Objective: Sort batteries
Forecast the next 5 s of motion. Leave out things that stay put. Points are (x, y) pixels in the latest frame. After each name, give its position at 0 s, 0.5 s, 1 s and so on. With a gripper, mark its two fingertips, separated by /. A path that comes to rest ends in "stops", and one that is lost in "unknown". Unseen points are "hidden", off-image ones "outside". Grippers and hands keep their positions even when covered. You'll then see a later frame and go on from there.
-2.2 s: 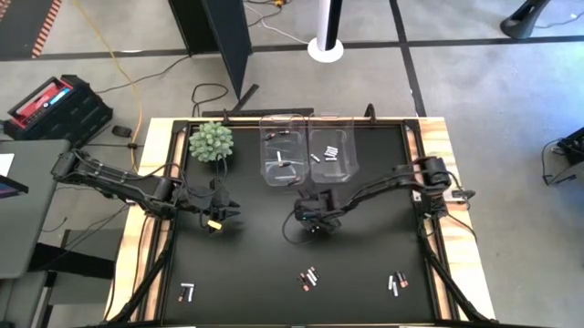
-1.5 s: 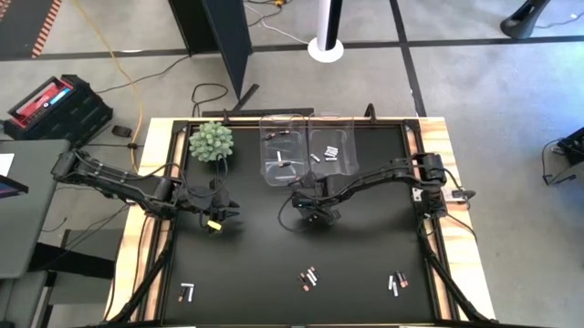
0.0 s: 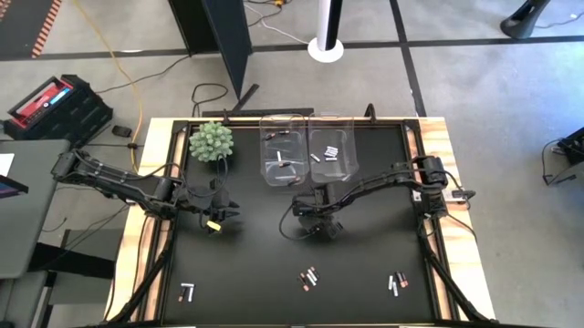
right gripper: (309, 229)/(317, 234) (309, 229)/(316, 234) (307, 228)/(315, 233) (302, 224)/(309, 230) (302, 224)/(309, 230) (302, 226)/(308, 231) (302, 228)/(306, 232) (302, 228)/(306, 232) (298, 219)/(302, 222) (291, 205)/(295, 207) (284, 191)/(289, 191)

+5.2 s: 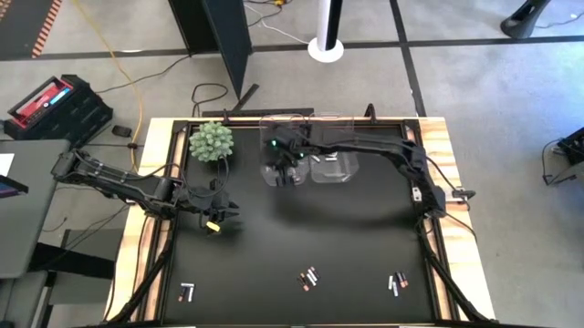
black and copper battery: (284, 183) hidden hidden hidden hidden (283, 161) stops
left gripper: (239, 214)/(239, 207) (238, 214)/(238, 207) (238, 214)/(238, 207) (238, 214)/(238, 207) (238, 215)/(238, 207) (238, 215)/(238, 208) (237, 216)/(238, 209) (237, 224)/(239, 217) (240, 241)/(244, 235) (244, 257)/(249, 252) (253, 269)/(259, 264)
right gripper: (281, 185)/(287, 185) (282, 172)/(287, 172) (282, 170)/(287, 170) (280, 169)/(289, 170) (289, 156)/(297, 160) (300, 166)/(307, 172) (315, 210)/(320, 217) (325, 237)/(328, 244) stops

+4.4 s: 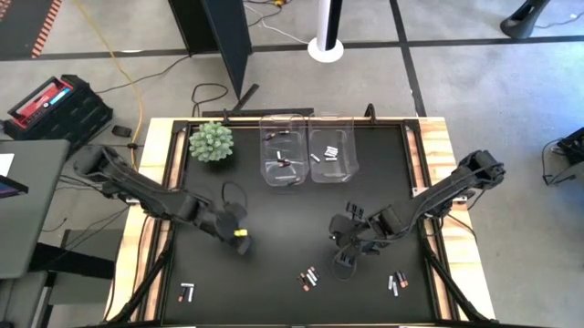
left gripper: (242, 254)/(247, 250) (253, 269)/(258, 263) (256, 271)/(262, 265) (233, 264)/(239, 260) (215, 274)/(223, 270) (204, 286)/(213, 282) (191, 290)/(196, 283) (187, 290)/(191, 281) (186, 289)/(190, 281) (187, 287)/(189, 282) (199, 283)/(202, 278)
right gripper: (329, 236)/(332, 243) (329, 236)/(332, 243) (328, 239)/(331, 245) (328, 239)/(331, 245) (320, 237)/(320, 243) (316, 227)/(314, 232) (315, 224)/(313, 229) (315, 221)/(313, 227) (314, 220)/(312, 226) (314, 220)/(312, 226) (320, 225)/(319, 231)

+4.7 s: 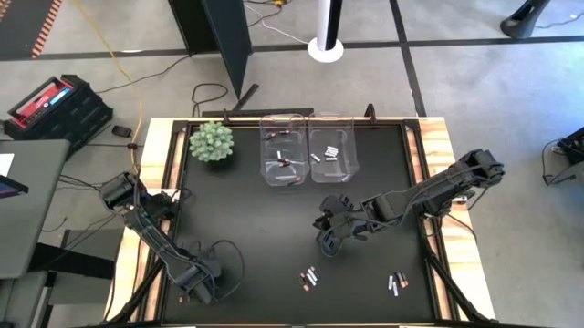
left gripper: (187, 287)/(189, 282) (208, 280)/(210, 276) (228, 273)/(231, 269) (254, 258)/(257, 256) (280, 225)/(285, 224) (299, 176)/(304, 175) (312, 162)/(316, 161) (318, 169)/(323, 168) (319, 167)/(324, 166) (316, 165)/(325, 163) (303, 160)/(311, 157)
right gripper: (314, 220)/(312, 226) (325, 228)/(324, 234) (335, 236)/(336, 242) (340, 239)/(341, 246) (340, 240)/(341, 246) (337, 231)/(337, 238) (334, 225)/(334, 232) stops

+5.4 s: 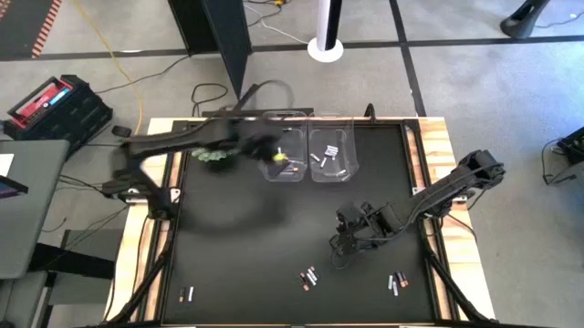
left gripper: (271, 178)/(278, 175) (232, 218)/(239, 215) (193, 258)/(200, 254) (200, 266)/(207, 261) (196, 287)/(204, 284) (193, 296)/(202, 295) (189, 296)/(198, 297) stops

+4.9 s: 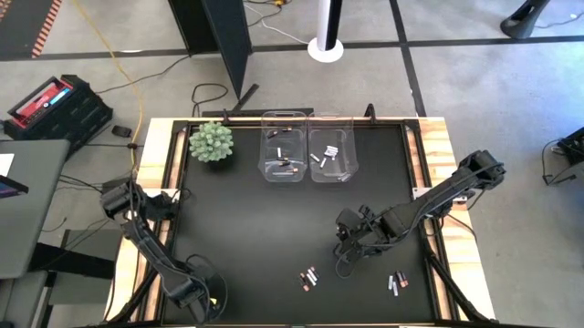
silver battery: hidden hidden hidden hidden hidden (263, 247) (278, 216) hidden hidden hidden hidden
left gripper: (186, 295)/(195, 296) (187, 295)/(194, 295) (188, 294)/(193, 295) (195, 294)/(200, 295) (219, 284)/(225, 286) (258, 248)/(263, 251) (278, 208)/(283, 211) (292, 163)/(297, 164) (320, 159)/(325, 160) (325, 163)/(329, 163) (321, 166)/(329, 166)
right gripper: (336, 234)/(337, 241) (336, 234)/(337, 241) (336, 234)/(337, 241) (337, 237)/(338, 243) (337, 238)/(338, 244) (337, 237)/(338, 243) (335, 234)/(336, 240) (333, 226)/(333, 233) (331, 222)/(331, 228) stops

